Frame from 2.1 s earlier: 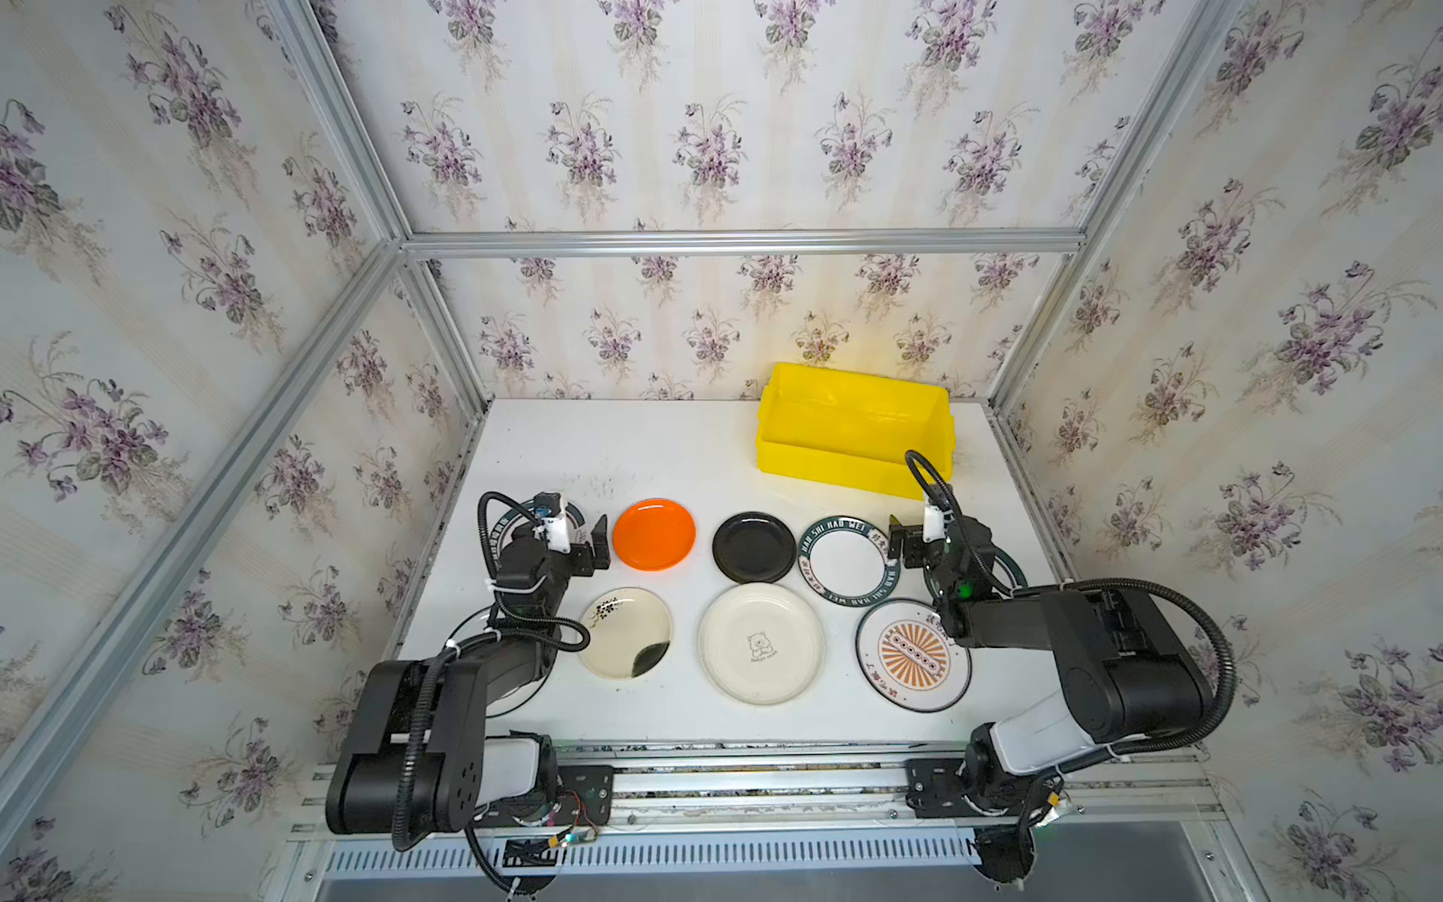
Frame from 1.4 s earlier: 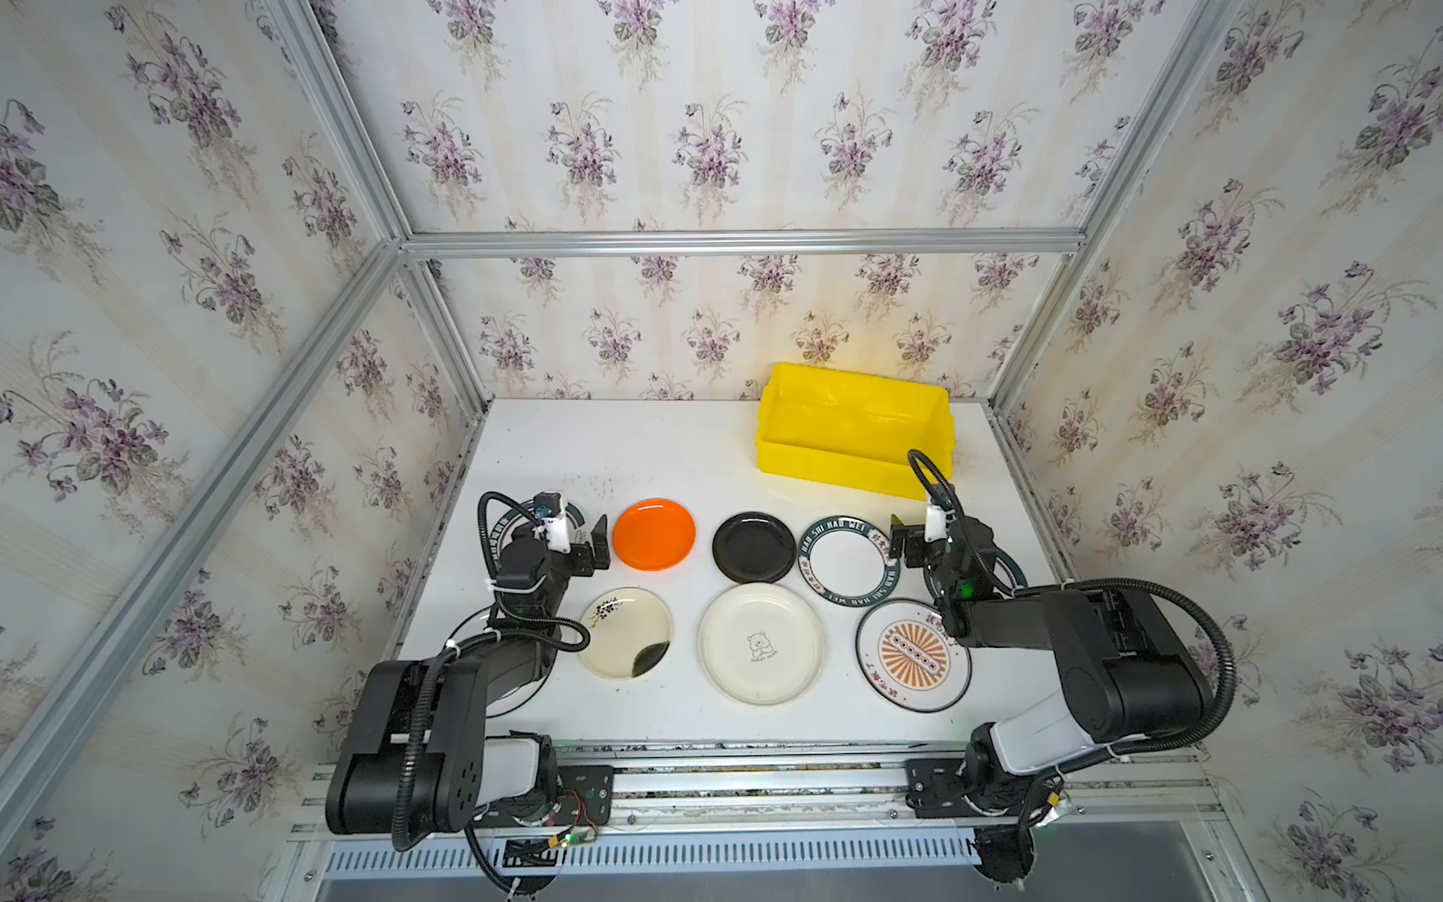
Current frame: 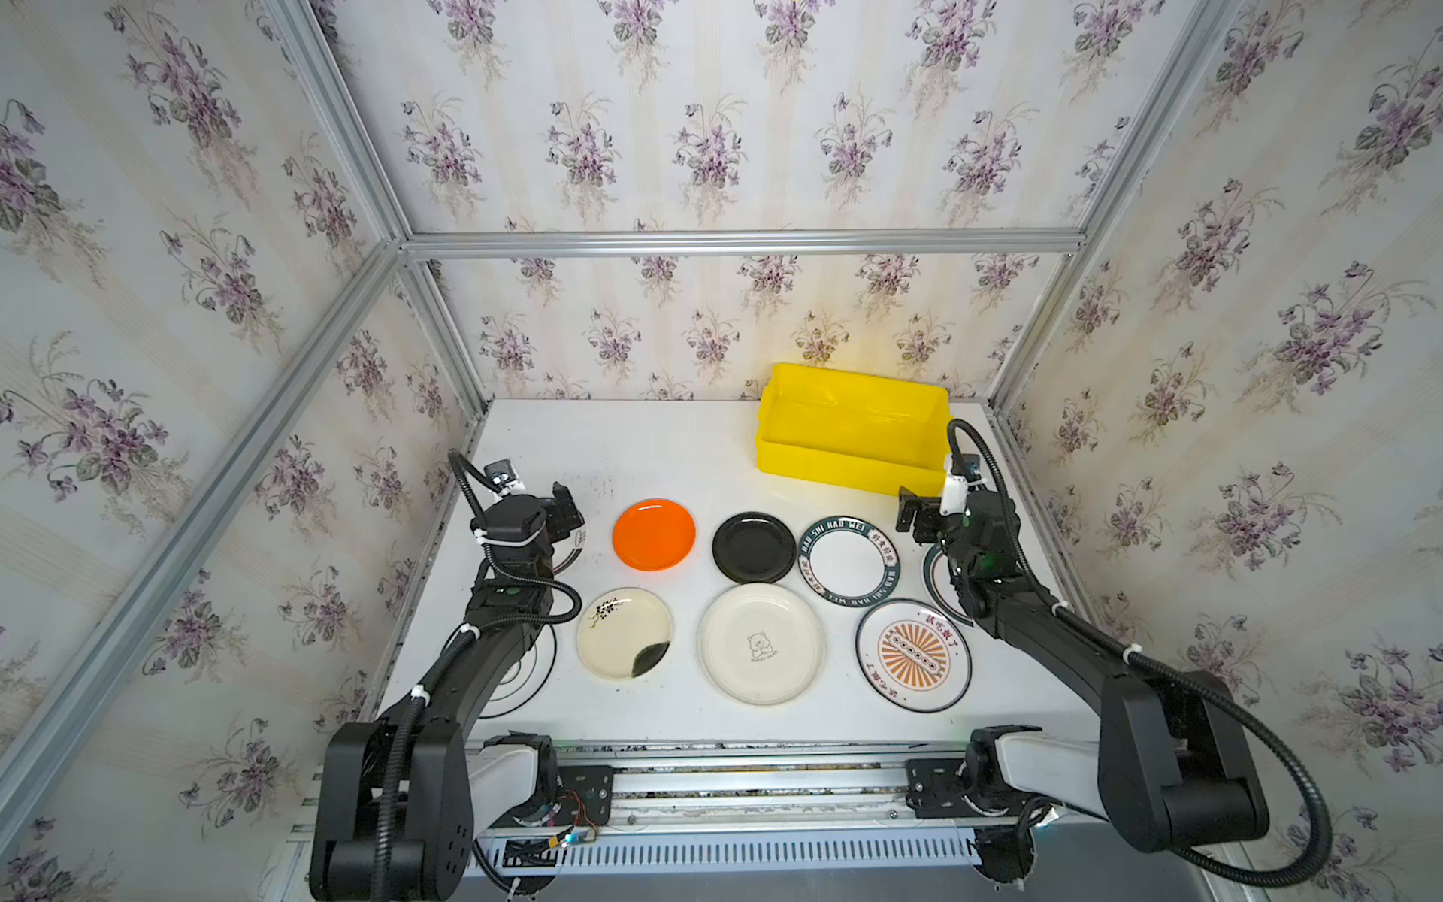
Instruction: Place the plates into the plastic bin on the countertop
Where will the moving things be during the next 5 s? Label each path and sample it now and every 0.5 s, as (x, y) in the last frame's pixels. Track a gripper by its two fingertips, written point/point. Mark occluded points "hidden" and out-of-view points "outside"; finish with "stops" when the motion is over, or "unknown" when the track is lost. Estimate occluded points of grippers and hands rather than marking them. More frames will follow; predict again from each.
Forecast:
white plate with green and red rim: (537, 539) (537, 539) (537, 539) (537, 539) (537, 539) (538, 537) (548, 527) (552, 524) (568, 511) (579, 504) (589, 499)
robot's left gripper: (499, 506)/(556, 486) (474, 538)/(521, 503) (477, 565)/(504, 533) (492, 569)/(514, 540) (494, 573)/(516, 544) (497, 570)/(513, 546) (504, 554)/(509, 547) (505, 554)/(514, 541) (540, 554)/(551, 539) (555, 538)/(558, 533) (551, 531)/(553, 527)
robot's right gripper: (900, 489)/(957, 491) (875, 498)/(921, 507) (869, 508)/(910, 517) (873, 513)/(915, 522) (874, 517)/(917, 526) (879, 519)/(924, 530) (889, 525)/(936, 538) (890, 525)/(937, 538) (892, 528)/(942, 542) stops

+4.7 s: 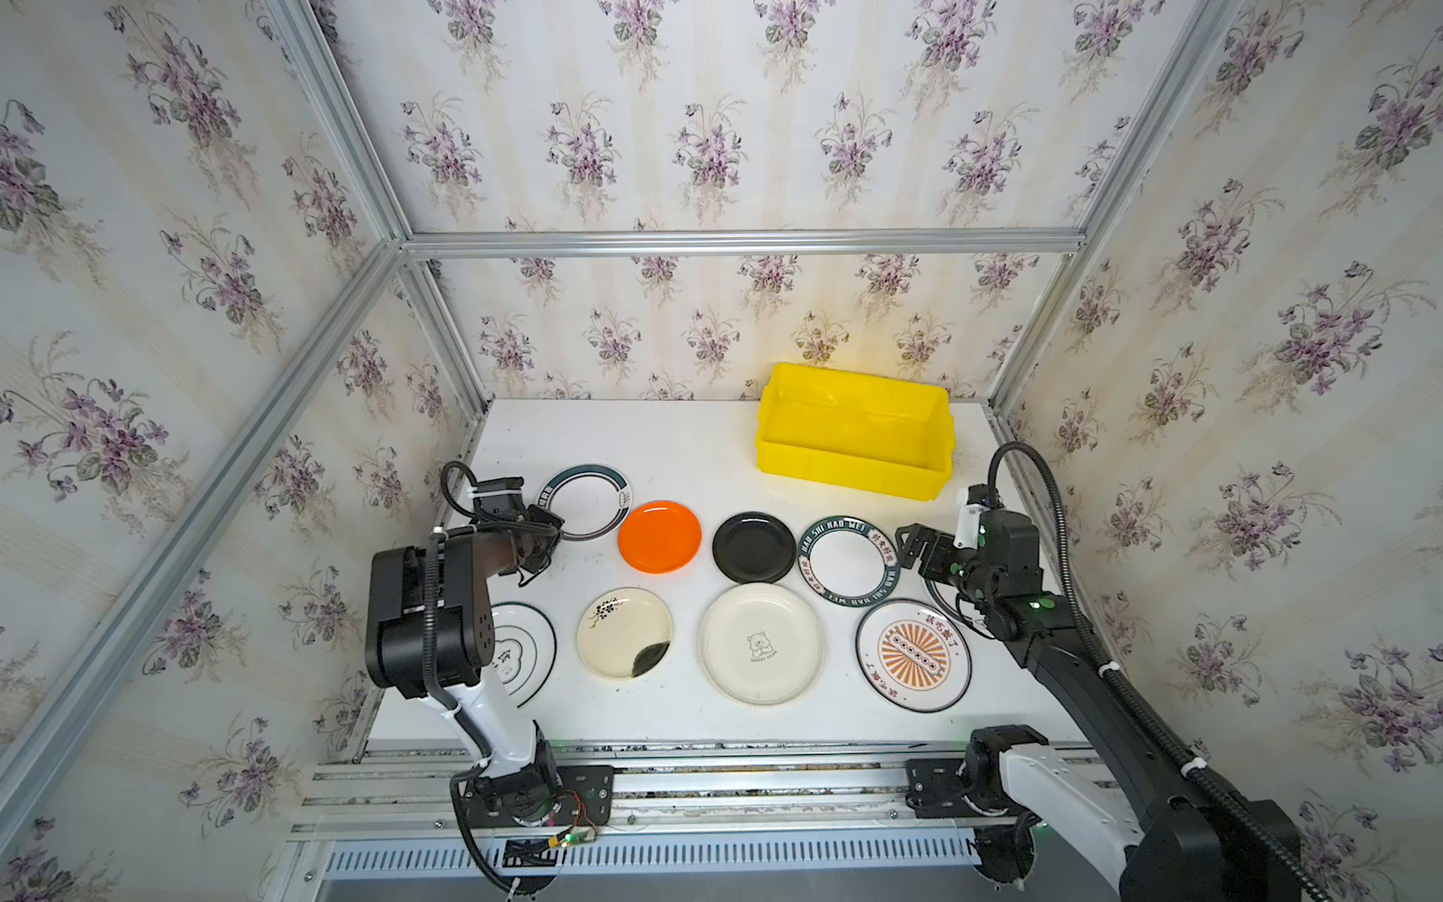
white plate with green and red rim: (582, 503) (593, 497) (605, 490) (678, 492) (764, 503) (799, 509) (802, 511) (804, 518) (818, 525) (834, 505) (852, 465)
robot's left gripper: (556, 538)/(558, 533) (549, 524)/(550, 521) (567, 513)/(568, 511) (655, 495)/(657, 493) (725, 512)/(726, 511) (754, 517)/(755, 516) (756, 522)/(758, 521) (746, 532)/(765, 515) (725, 520)/(754, 497) (682, 506)/(725, 498) (631, 520)/(684, 523)
robot's right gripper: (897, 532)/(948, 546) (896, 528)/(947, 543) (882, 525)/(927, 541) (829, 522)/(860, 537) (830, 520)/(854, 533) (834, 525)/(854, 537) (840, 527)/(847, 531) (846, 528)/(849, 530) (856, 530)/(858, 532) (881, 520)/(885, 521) (889, 466)/(893, 468)

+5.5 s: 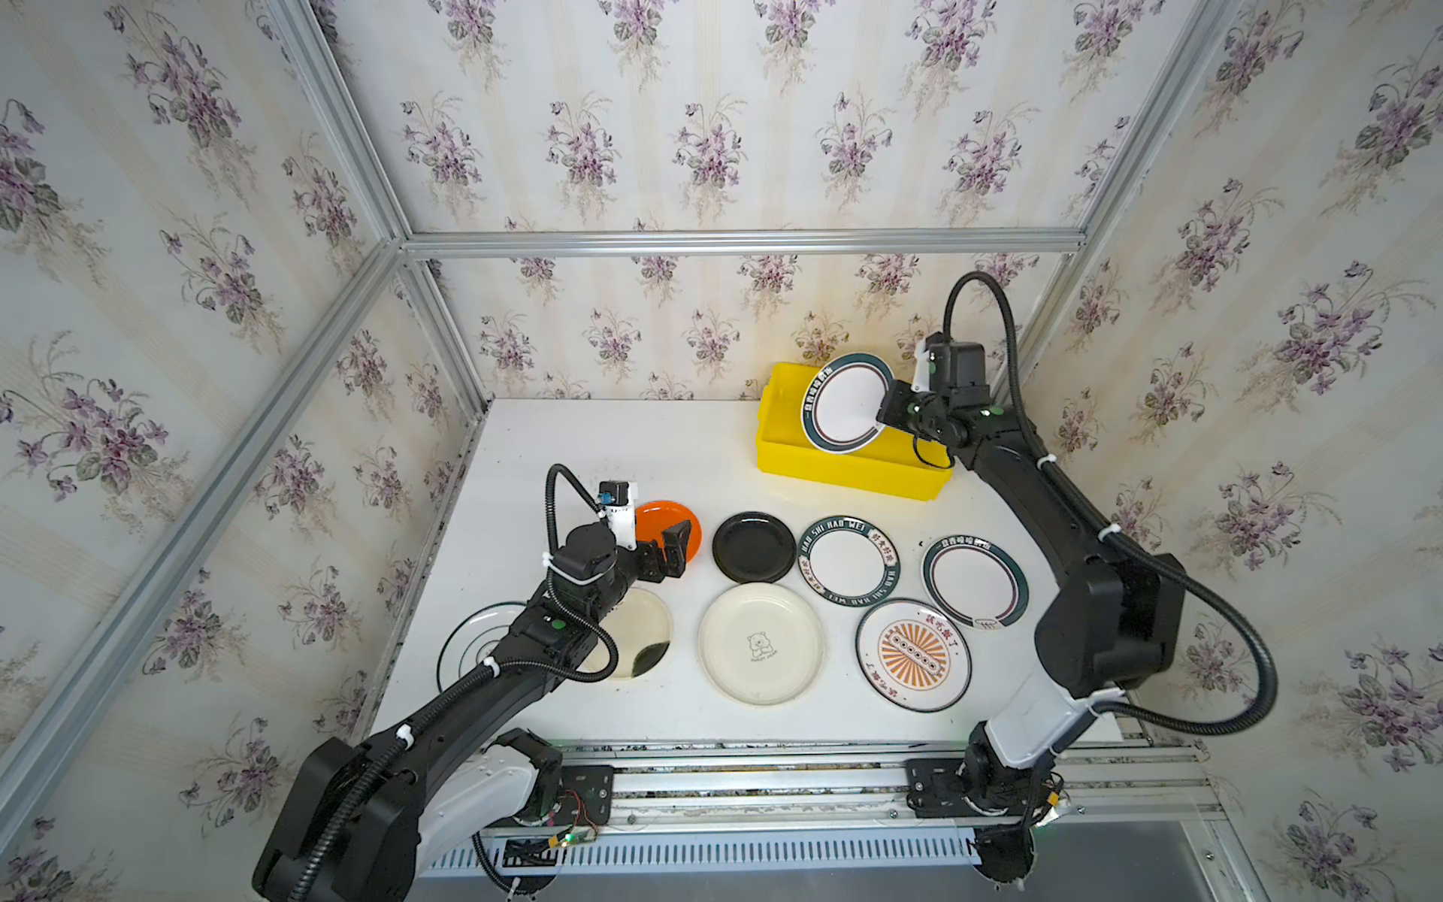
white plate with green and red rim: (848, 404) (832, 399) (823, 416) (815, 422) (812, 431) stops
robot's left gripper: (637, 518)/(688, 524) (651, 516)/(700, 530) (651, 516)/(700, 529) (642, 517)/(693, 527) (628, 517)/(681, 522) (612, 523)/(665, 519) (606, 538)/(652, 521) (619, 553)/(657, 530) (610, 552)/(648, 529) (609, 555)/(631, 536) (623, 543)/(639, 526)
robot's right gripper: (885, 400)/(889, 402) (864, 390)/(867, 392) (852, 410)/(855, 411) (844, 415)/(848, 416) (837, 421)/(858, 429) (853, 382)/(888, 391) (881, 431)/(921, 443) (891, 482)/(932, 494) (875, 500)/(912, 513) (858, 474)/(886, 488) (861, 480)/(891, 493)

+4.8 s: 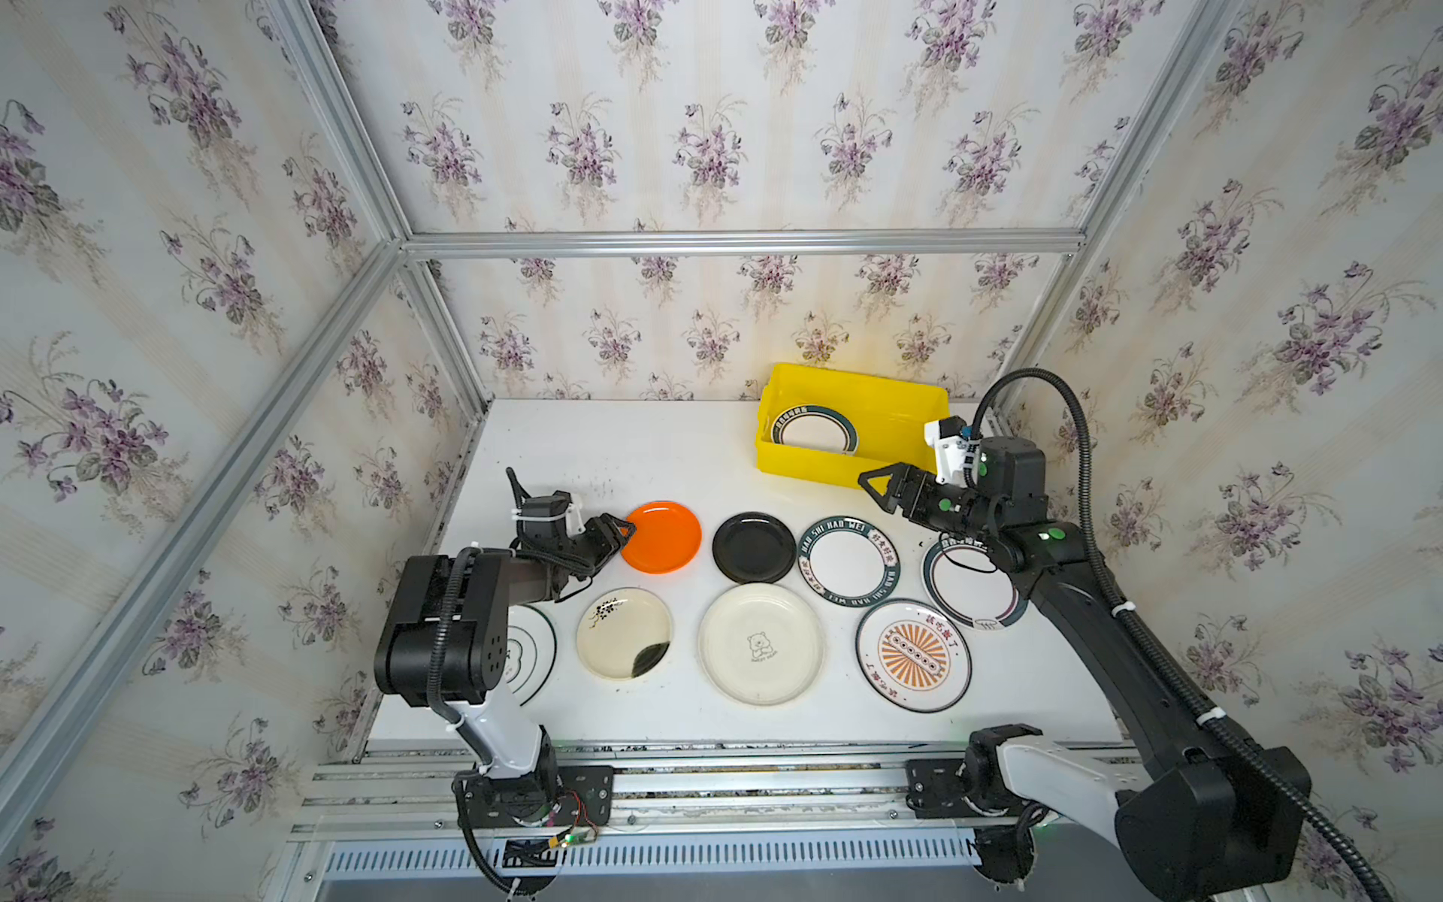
orange plate: (658, 537) (663, 534) (667, 532) (670, 528) (713, 500) (760, 482) (800, 488) (809, 494) (822, 494) (839, 496) (839, 485)
robot's left gripper: (617, 547)/(635, 528) (629, 545)/(640, 535) (634, 545)/(637, 543) (637, 538)/(639, 536) (664, 500)/(666, 499) (723, 482)/(724, 481) (760, 487)/(762, 486) (770, 495)/(771, 494) (750, 501)/(785, 486) (726, 498)/(759, 482) (665, 495)/(703, 479)
robot's right gripper: (861, 477)/(890, 490) (859, 483)/(889, 496) (855, 485)/(891, 501) (860, 488)/(898, 505) (853, 488)/(886, 507) (847, 483)/(873, 503) (845, 484)/(859, 499) (849, 494)/(851, 496) (860, 498)/(862, 500) (876, 500)/(879, 502) (877, 489)/(880, 491)

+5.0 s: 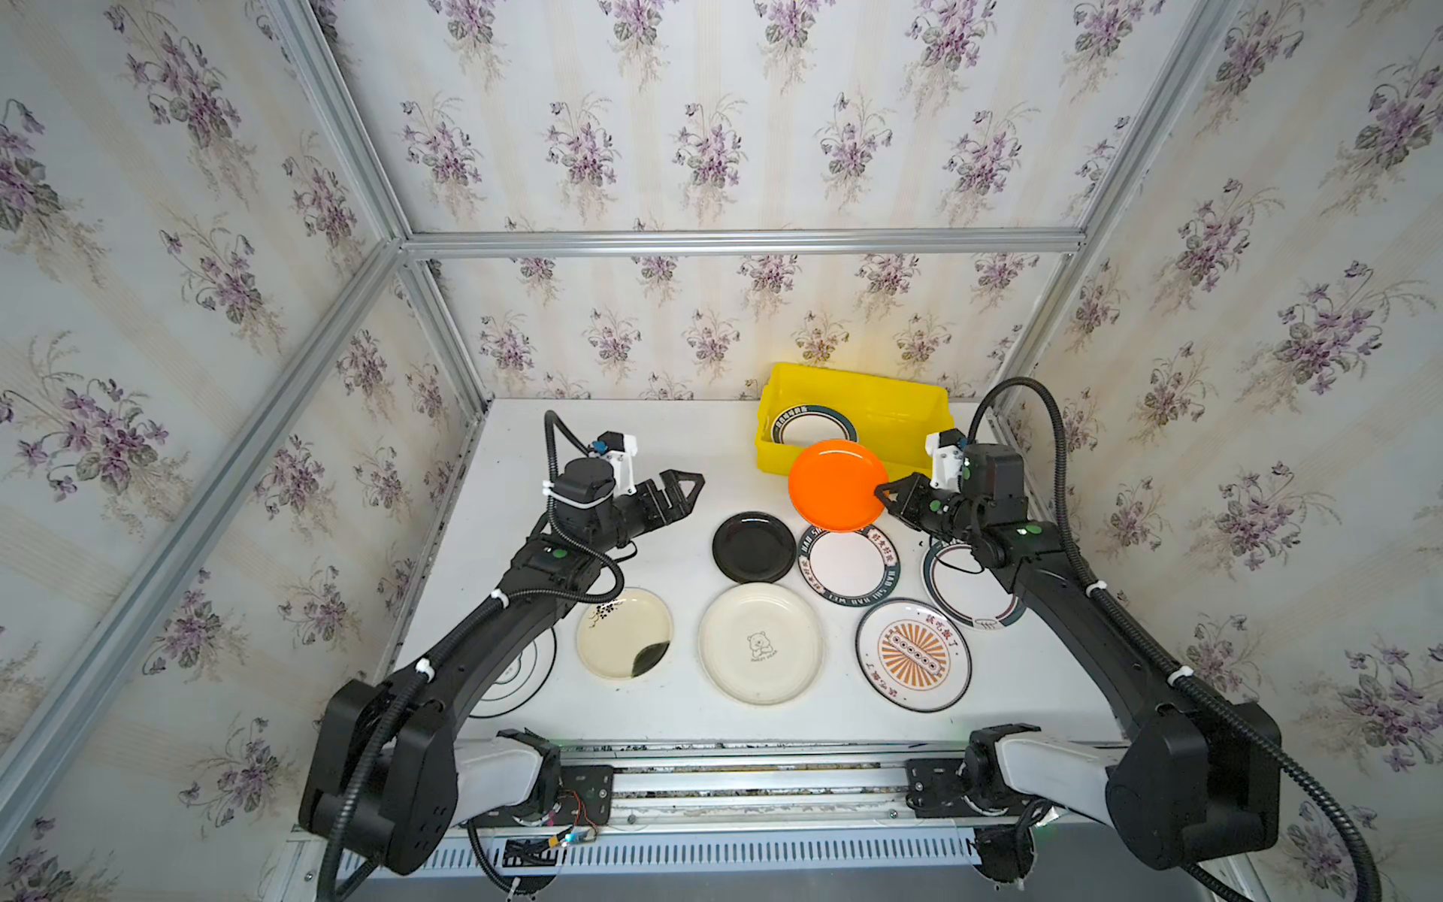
orange plate: (839, 485) (827, 426) (831, 415) (830, 420) (821, 423) stops
white plate with thin black rings: (496, 658) (496, 658) (496, 658) (496, 658) (496, 658) (496, 658) (496, 658) (496, 658) (496, 658) (498, 658) (526, 654)
robot's left gripper: (665, 495)/(703, 479) (607, 511)/(648, 491) (565, 535)/(610, 511) (553, 550)/(599, 523) (554, 556)/(600, 527) (552, 555)/(598, 527) (545, 565)/(591, 535) (529, 617)/(573, 576) (538, 647)/(575, 599) (548, 646)/(582, 598) (559, 621)/(594, 577)
robot's right gripper: (877, 489)/(880, 491) (867, 428)/(870, 429) (863, 403)/(867, 404) (862, 414)/(865, 415) (851, 416)/(855, 418) (839, 425)/(857, 431) (842, 397)/(876, 408) (852, 384)/(892, 397) (863, 419)/(900, 433) (865, 444)/(902, 457) (867, 448)/(905, 461)

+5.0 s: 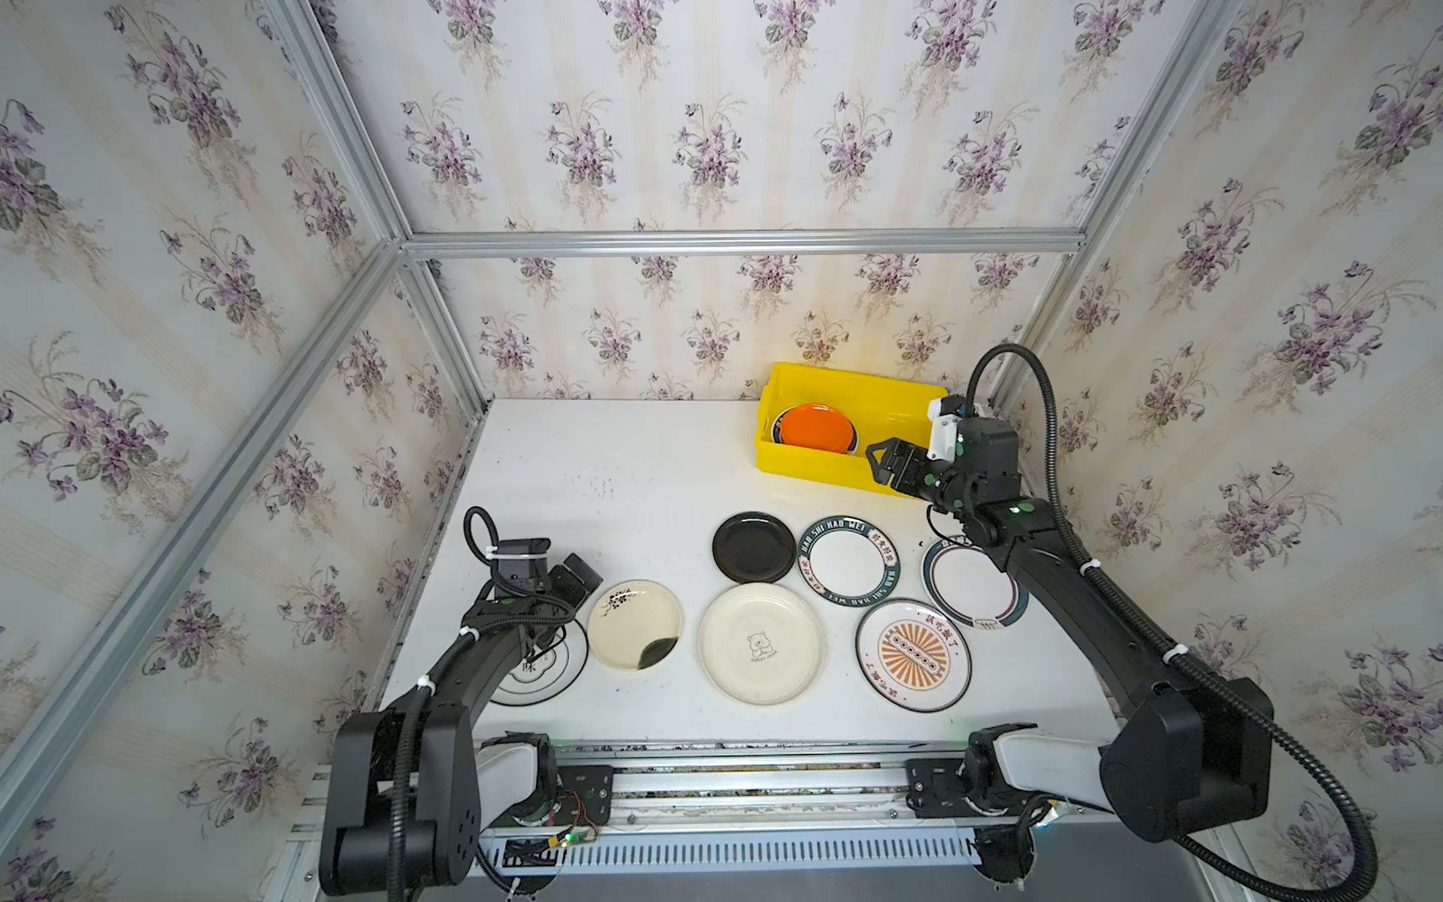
white plate with thin black rings: (528, 654) (535, 626) (541, 609) (541, 608) (541, 605) (543, 604) (545, 600) (547, 592) (549, 582) (552, 568) (555, 557)
robot's left gripper: (559, 619)/(595, 576) (567, 587)/(602, 547) (585, 544)/(619, 509) (541, 578)/(580, 536) (523, 651)/(557, 599) (521, 666)/(552, 612) (530, 660)/(549, 621) (529, 642)/(538, 619) (523, 625)/(529, 607) (528, 607)/(530, 600) (527, 589)/(528, 585)
robot's right gripper: (868, 449)/(905, 461) (871, 449)/(909, 462) (876, 450)/(914, 465) (874, 451)/(912, 464) (869, 459)/(916, 469) (885, 471)/(936, 479) (893, 472)/(947, 483) stops

